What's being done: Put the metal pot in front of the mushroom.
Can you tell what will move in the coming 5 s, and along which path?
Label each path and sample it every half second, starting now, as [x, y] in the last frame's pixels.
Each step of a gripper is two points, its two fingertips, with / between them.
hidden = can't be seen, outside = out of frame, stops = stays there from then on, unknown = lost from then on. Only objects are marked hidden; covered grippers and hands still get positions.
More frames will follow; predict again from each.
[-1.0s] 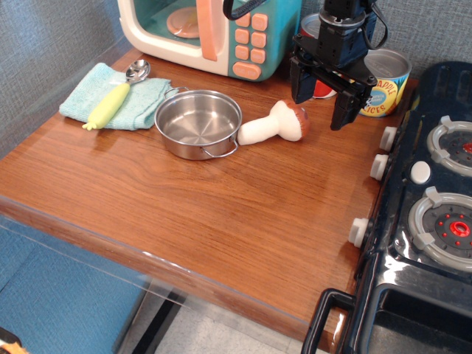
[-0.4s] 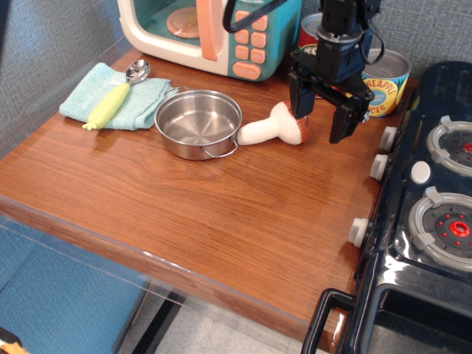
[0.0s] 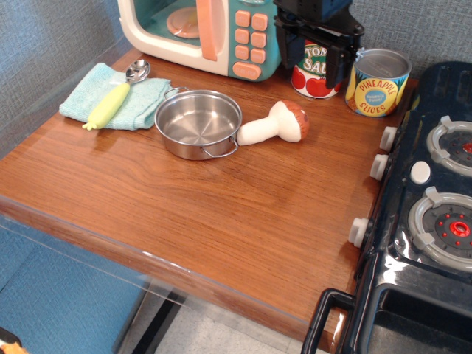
metal pot: [198, 124] [198, 124] [198, 124] [199, 124] [199, 123] [197, 110] [197, 83] [196, 137] [209, 196] [219, 209] [221, 211]
black robot gripper: [290, 67]/[331, 88] [243, 62]/[285, 83] [201, 84]/[246, 102] [209, 109]/[254, 121] [212, 120]/[254, 131] [223, 125]/[239, 130] [229, 102]/[240, 106] [229, 163]/[242, 169] [237, 230]/[248, 236] [241, 242]/[255, 251] [235, 214]/[271, 239]

